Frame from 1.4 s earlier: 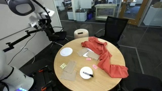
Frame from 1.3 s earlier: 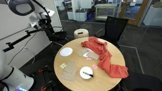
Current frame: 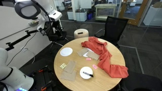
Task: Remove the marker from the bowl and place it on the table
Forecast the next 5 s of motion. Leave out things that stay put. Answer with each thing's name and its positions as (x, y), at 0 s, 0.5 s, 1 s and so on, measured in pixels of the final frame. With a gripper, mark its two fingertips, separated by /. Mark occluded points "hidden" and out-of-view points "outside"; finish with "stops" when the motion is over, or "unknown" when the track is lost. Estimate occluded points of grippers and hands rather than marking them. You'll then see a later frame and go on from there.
gripper: (63, 38)/(62, 32) (69, 46)/(71, 39) (71, 54)/(76, 47) (75, 58)/(80, 51) (75, 59)/(80, 52) (78, 66)/(82, 59) (82, 69)/(87, 62) (86, 72)/(88, 67) (86, 74)/(88, 70) (86, 75)/(88, 72) (86, 76)/(88, 72)

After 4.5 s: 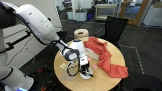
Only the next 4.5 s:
black and grey marker: (88, 74) (88, 74) (89, 74) (91, 72) (88, 64) (82, 57) (75, 53) (71, 54) (71, 56) (71, 57)
gripper: (86, 75)/(88, 72) (86, 76)/(88, 72) (87, 75)/(88, 74) (89, 74)/(90, 72) (89, 66)/(90, 65) (82, 57)/(82, 56) (74, 53)/(74, 52) (70, 54)/(70, 53) (71, 56)/(70, 56) (71, 58)/(70, 57)

